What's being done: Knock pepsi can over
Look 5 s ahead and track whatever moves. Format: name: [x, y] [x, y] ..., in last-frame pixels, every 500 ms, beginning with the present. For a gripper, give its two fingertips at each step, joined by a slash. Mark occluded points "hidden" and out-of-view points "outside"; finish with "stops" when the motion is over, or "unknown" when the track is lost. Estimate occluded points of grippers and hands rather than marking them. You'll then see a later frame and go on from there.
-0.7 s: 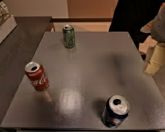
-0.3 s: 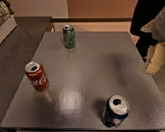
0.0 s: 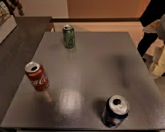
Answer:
robot gripper: [143, 30]/[152, 78] [142, 36]/[160, 90] [141, 46]/[163, 104] [140, 57]/[163, 119] [139, 64]/[160, 128] [137, 69]/[158, 131] [132, 71]/[158, 131] [127, 73]/[155, 131] [120, 75]/[147, 131] [114, 76]/[139, 131] [110, 81]/[127, 131]

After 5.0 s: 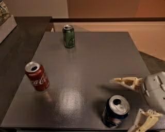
blue Pepsi can: [115, 112] [113, 108] [111, 99] [109, 87] [106, 76] [105, 71] [105, 69] [106, 70] [107, 71] [106, 76] [102, 88]
robot gripper: [110, 81]/[127, 131] [107, 89]/[117, 123] [105, 84]/[112, 111] [102, 73]/[109, 99] [100, 61]/[106, 87] [97, 59]/[106, 82] [96, 59]/[106, 80] [96, 61]/[107, 79] [96, 62]/[109, 80] [93, 60]/[112, 82] [88, 55]/[121, 90]

